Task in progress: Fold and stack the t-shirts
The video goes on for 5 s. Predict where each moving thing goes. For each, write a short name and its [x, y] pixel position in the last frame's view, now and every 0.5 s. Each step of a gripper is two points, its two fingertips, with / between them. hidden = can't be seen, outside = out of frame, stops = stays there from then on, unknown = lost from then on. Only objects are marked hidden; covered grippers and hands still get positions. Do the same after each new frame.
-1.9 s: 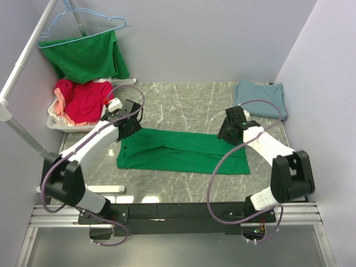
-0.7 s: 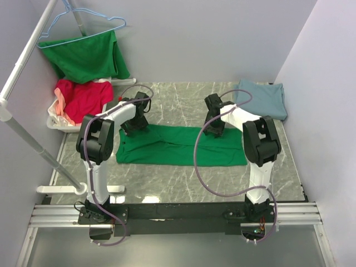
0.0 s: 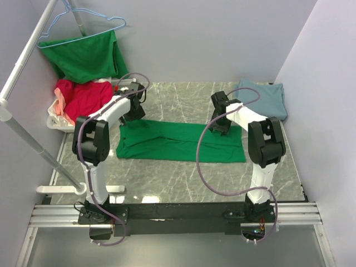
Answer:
robot's left gripper: [126, 124]/[138, 119] [142, 126]/[154, 122] [145, 130]/[156, 127] [148, 130]/[158, 127] [150, 130]/[157, 128] [153, 131]/[154, 130] [148, 132]/[148, 132] [148, 139]/[149, 139] [146, 158]/[152, 157] [141, 150]/[150, 146] [134, 145]/[142, 142]
robot's right gripper: [213, 132]/[221, 135] [214, 127]/[223, 131] [215, 129]/[224, 133] [215, 132]/[224, 135] [216, 131]/[225, 135] [217, 131]/[226, 134] [219, 132]/[227, 135] [219, 136]/[228, 139] [219, 135]/[227, 138] [217, 134]/[225, 138] [215, 134]/[224, 137]

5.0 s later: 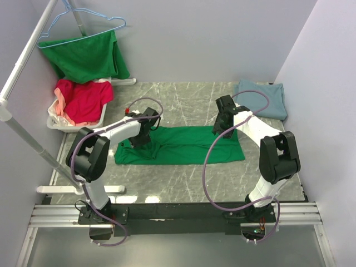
green t-shirt: [178, 145] [177, 147] [177, 147] [176, 147] [175, 145] [175, 145] [175, 143] [176, 138] [177, 130] [177, 127] [176, 126]
robot's left gripper: [134, 146]/[141, 143] [126, 161]/[135, 158] [129, 142]/[138, 138] [128, 151]/[136, 147] [125, 149]/[133, 144] [125, 143]/[133, 138] [128, 141]/[137, 136] [136, 124]/[145, 119] [140, 109]/[148, 103] [150, 96]/[159, 89] [142, 82]/[152, 75]
robot's right gripper: [215, 134]/[224, 137] [215, 134]/[223, 137] [212, 138]/[221, 141] [211, 143]/[220, 145] [212, 142]/[220, 144] [212, 138]/[221, 141] [213, 132]/[223, 135] [214, 132]/[224, 134] [213, 136]/[223, 138] [211, 141]/[221, 142] [208, 146]/[218, 147]

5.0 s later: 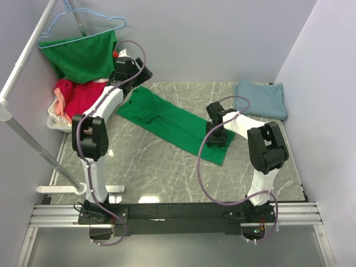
green t-shirt: [176, 126] [171, 134] [167, 142] [166, 151] [165, 153] [165, 153] [164, 147] [165, 135] stops
robot's left gripper: [142, 80]/[152, 74] [137, 90]/[149, 84] [137, 108]/[149, 103] [146, 111]/[158, 106] [147, 120]/[160, 115] [146, 122]/[158, 118] [147, 115]/[159, 110] [158, 101]/[173, 97] [153, 93]/[169, 89] [136, 140]/[153, 133] [131, 164]/[149, 156]
robot's right gripper: [208, 146]/[218, 147] [197, 162]/[207, 163] [180, 185]/[190, 184] [166, 199]/[175, 195] [174, 182]/[185, 179] [181, 174]/[192, 172] [184, 169]/[195, 168] [186, 167]/[196, 166] [186, 167]/[196, 166] [187, 172]/[195, 172] [183, 174]/[190, 174]

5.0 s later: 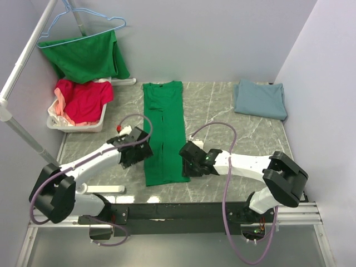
green t-shirt: [165, 134] [165, 134] [165, 134] [165, 134] [166, 141] [167, 149] [167, 148] [167, 144] [167, 136] [167, 129] [167, 127]
robot's left gripper: [131, 164]/[149, 156] [136, 183]/[152, 176] [143, 183]/[151, 178] [149, 180]/[149, 180] [150, 187]/[150, 187] [144, 199]/[144, 199] [146, 197]/[146, 197] [148, 185]/[148, 185] [145, 156]/[145, 156] [146, 136]/[146, 136] [148, 128]/[148, 128]
robot's right gripper: [182, 174]/[190, 174] [183, 179]/[190, 179] [184, 179]/[190, 179] [188, 179]/[188, 179] [186, 190]/[186, 190] [195, 197]/[195, 197] [196, 197]/[196, 197] [192, 185]/[192, 185] [195, 159]/[195, 159] [188, 140]/[188, 140] [189, 131]/[189, 131]

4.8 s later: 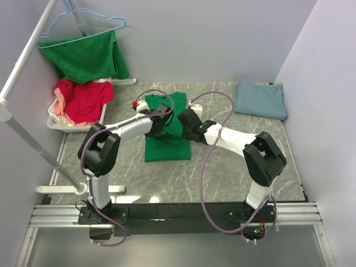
green t-shirt: [167, 127] [167, 126] [167, 126] [167, 126] [167, 126] [167, 126] [165, 129] [163, 134] [164, 141] [165, 143] [165, 136]
robot's left gripper: [147, 131]/[147, 131] [143, 122]/[149, 118] [136, 139]/[144, 134] [139, 156]/[147, 152] [143, 155]/[150, 151] [146, 156]/[147, 155] [145, 157]/[145, 157] [145, 167]/[145, 167] [142, 183]/[142, 183] [142, 164]/[142, 164] [137, 138]/[137, 138]
robot's right gripper: [188, 135]/[188, 135] [188, 117]/[199, 119] [199, 133]/[210, 135] [193, 141]/[203, 143] [188, 148]/[198, 149] [185, 150]/[193, 151] [183, 156]/[185, 156] [186, 165]/[186, 165] [188, 179]/[188, 179] [193, 158]/[193, 158] [189, 135]/[189, 135]

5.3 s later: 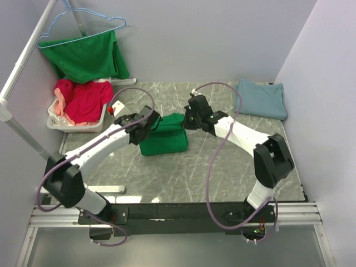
robot's left gripper: [134, 128]/[134, 128] [139, 119]/[139, 119] [129, 114]/[138, 106] [142, 113]/[148, 110] [149, 124]/[152, 123] [146, 114]/[149, 112] [138, 116]/[143, 113] [126, 111]/[132, 107] [127, 129]/[134, 124] [123, 131]/[130, 124] [122, 132]/[130, 125]
robot's right gripper: [183, 125]/[183, 125] [182, 121]/[183, 121] [186, 111]/[196, 114] [180, 121]/[188, 122] [172, 123]/[179, 124] [173, 113]/[180, 114] [183, 118]/[190, 120] [185, 125]/[199, 127] [179, 127]/[192, 128] [174, 128]/[184, 130] [174, 131]/[176, 132]

